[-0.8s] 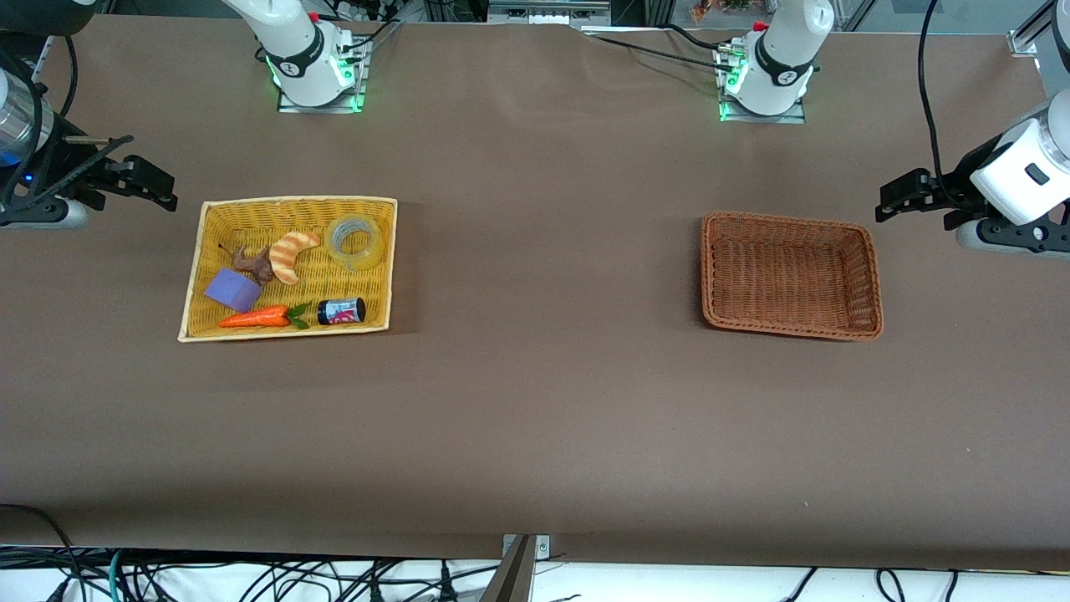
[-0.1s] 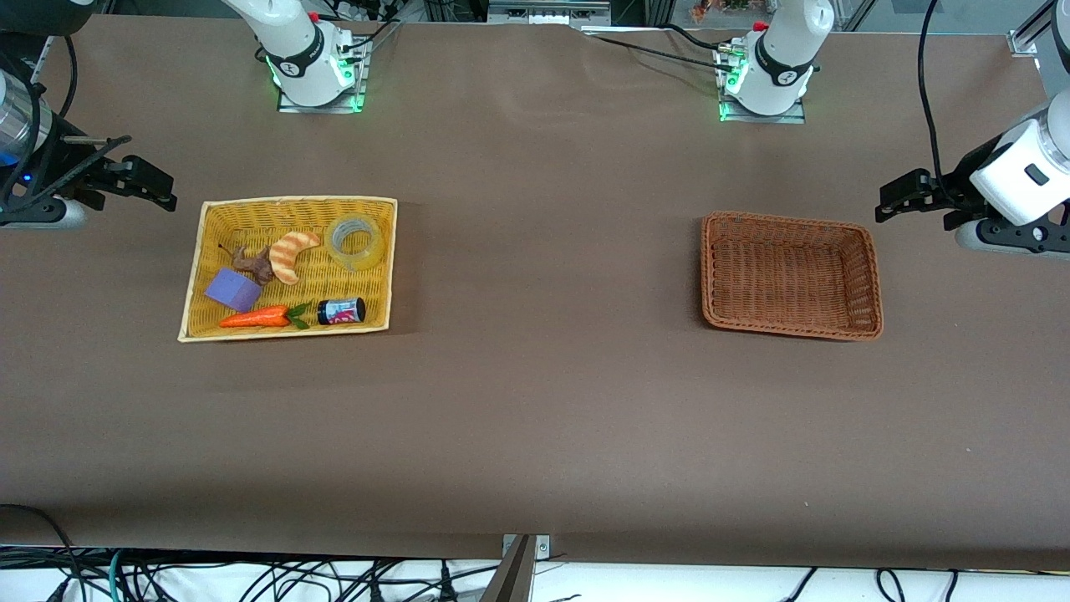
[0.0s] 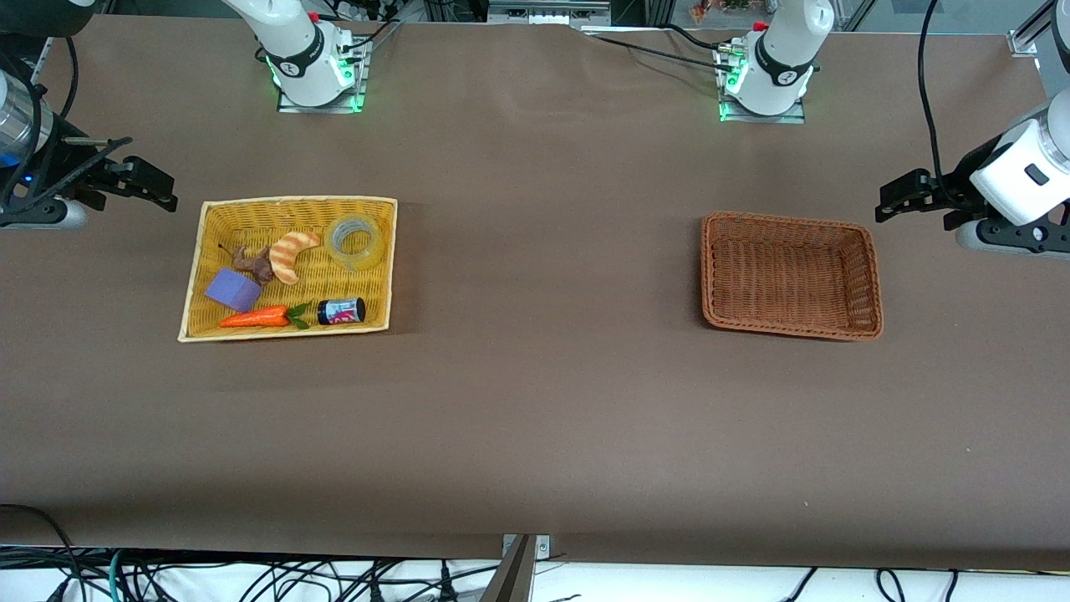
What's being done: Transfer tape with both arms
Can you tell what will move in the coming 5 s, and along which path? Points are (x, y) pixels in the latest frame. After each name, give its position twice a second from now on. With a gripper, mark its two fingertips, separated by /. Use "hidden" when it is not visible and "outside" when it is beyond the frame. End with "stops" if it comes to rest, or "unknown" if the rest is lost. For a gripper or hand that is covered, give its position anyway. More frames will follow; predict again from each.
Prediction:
yellowish tape roll: (354, 241) (354, 241) (354, 241) (354, 241) (354, 241) (354, 241) (354, 241) (355, 241) (366, 234) (472, 246) (572, 268)
robot's left gripper: (879, 215)/(941, 223) (879, 215)/(941, 223) (879, 215)/(942, 223) (879, 215)/(942, 223) (877, 215)/(940, 223) (863, 213)/(926, 223) (855, 245)/(914, 252) (844, 295)/(898, 300) (791, 306)/(840, 308) (768, 304)/(815, 305) (736, 299)/(783, 299)
robot's right gripper: (106, 204)/(171, 205) (111, 207)/(176, 209) (115, 200)/(179, 201) (116, 199)/(180, 201) (174, 218)/(234, 215) (275, 252)/(322, 245) (308, 246)/(348, 239) (327, 251)/(338, 248) (310, 238)/(322, 235) (469, 244)/(479, 244) (550, 256)/(569, 262)

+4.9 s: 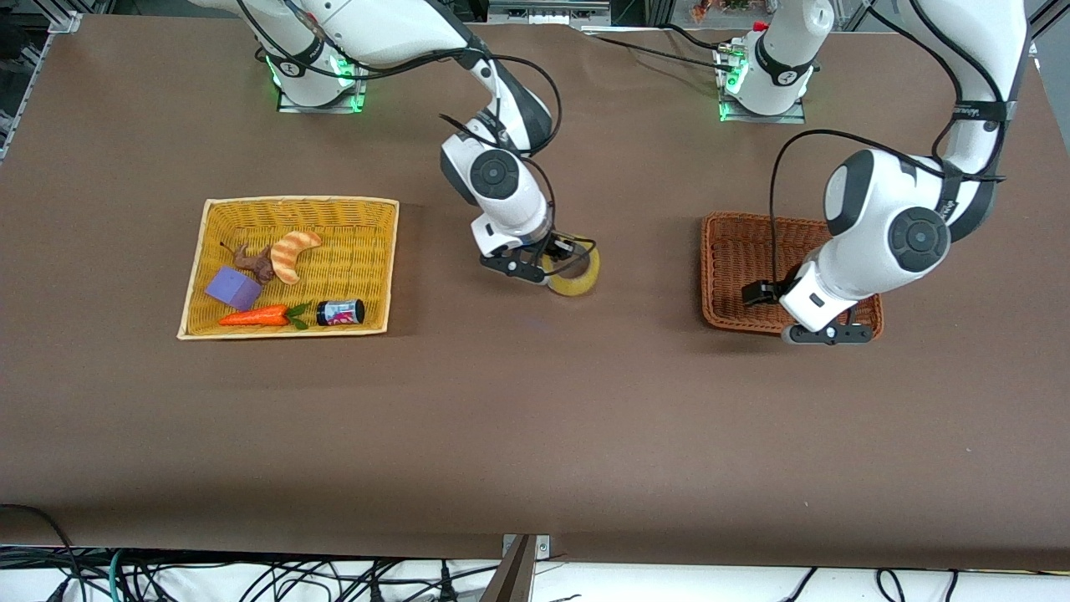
yellowish tape roll: (572, 268) (572, 268) (572, 269) (572, 269) (573, 270) (573, 271) (669, 272) (776, 270) (794, 272) (784, 275) (783, 277)
robot's left gripper: (748, 301)/(796, 301) (700, 295)/(746, 292) (608, 272)/(650, 266) (576, 259)/(617, 255) (575, 261)/(609, 258) (591, 270)/(600, 269) (677, 277)/(688, 278) (810, 280)/(821, 284) (815, 281)/(825, 286) (798, 288)/(808, 292) (799, 287)/(822, 298)
robot's right gripper: (543, 253)/(555, 257) (502, 262)/(542, 275) (330, 282)/(384, 281) (218, 266)/(277, 266) (109, 203)/(174, 207) stops

